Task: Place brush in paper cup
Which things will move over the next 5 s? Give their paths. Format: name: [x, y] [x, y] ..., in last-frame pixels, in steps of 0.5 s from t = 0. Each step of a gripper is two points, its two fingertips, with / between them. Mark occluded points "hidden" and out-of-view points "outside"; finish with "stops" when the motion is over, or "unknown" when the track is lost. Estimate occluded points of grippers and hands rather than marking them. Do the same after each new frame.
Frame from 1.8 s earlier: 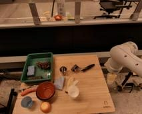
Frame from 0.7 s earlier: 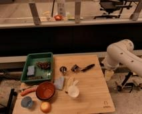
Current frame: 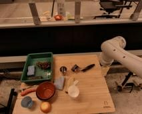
robot's right gripper: [103, 73]/[98, 59] [103, 73]/[97, 58] [103, 71]/[96, 57] [102, 69]/[95, 56] [102, 68]/[94, 56] [102, 67]/[94, 55] [101, 67]/[93, 55] [100, 66]/[92, 55] [100, 66]/[91, 56] [99, 67]/[91, 56] [98, 67]/[90, 57]

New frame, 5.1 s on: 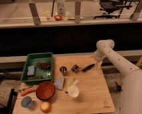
robot's right gripper: [98, 67]/[89, 57] [97, 67]/[88, 58] [96, 68]/[87, 58] [93, 71]/[84, 61] [92, 72]/[83, 63] [90, 73]/[82, 65] [87, 72]/[83, 69] [85, 70]/[85, 69] [86, 69]/[85, 68] [87, 66]/[86, 65] [87, 65]/[86, 64]

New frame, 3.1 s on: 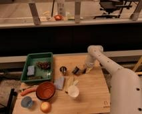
black-handled brush: [82, 70] [82, 69] [82, 69] [82, 68] [82, 67] [83, 66] [83, 66] [83, 65] [83, 64] [83, 64] [83, 63]
robot's right gripper: [86, 71]/[84, 69] [85, 70]/[85, 69] [86, 68]/[85, 67] [87, 66]/[86, 65] [87, 64]/[86, 64] [87, 63]/[86, 63] [87, 62]/[87, 62] [88, 61]/[87, 61] [88, 60]/[87, 60] [88, 60]/[87, 60] [90, 61]/[89, 60]

